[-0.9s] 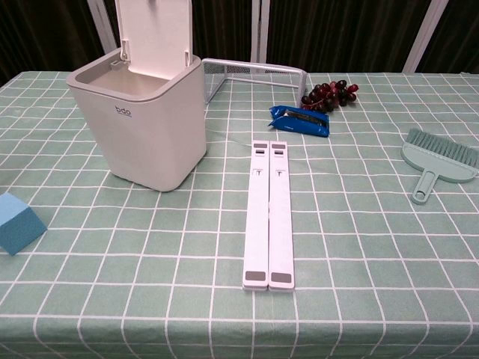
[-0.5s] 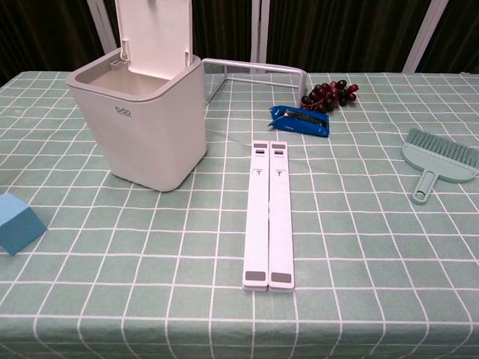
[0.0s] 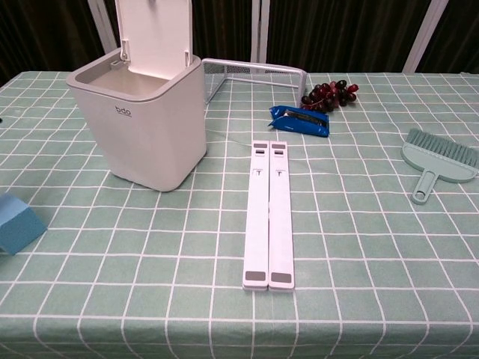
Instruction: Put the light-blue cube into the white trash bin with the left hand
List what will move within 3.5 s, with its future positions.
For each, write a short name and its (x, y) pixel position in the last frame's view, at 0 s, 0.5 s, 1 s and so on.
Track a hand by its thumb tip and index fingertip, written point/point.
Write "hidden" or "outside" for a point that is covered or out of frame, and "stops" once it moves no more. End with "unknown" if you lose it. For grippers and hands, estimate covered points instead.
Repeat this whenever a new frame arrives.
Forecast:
light-blue cube: (15, 223) (15, 223) (13, 221) (3, 211) hidden (66, 13) hidden hidden
left hand: outside (2, 226)/(45, 174) (12, 257)/(52, 197) (21, 224)/(30, 197) outside (103, 13)/(94, 0) (128, 35)/(128, 0) outside

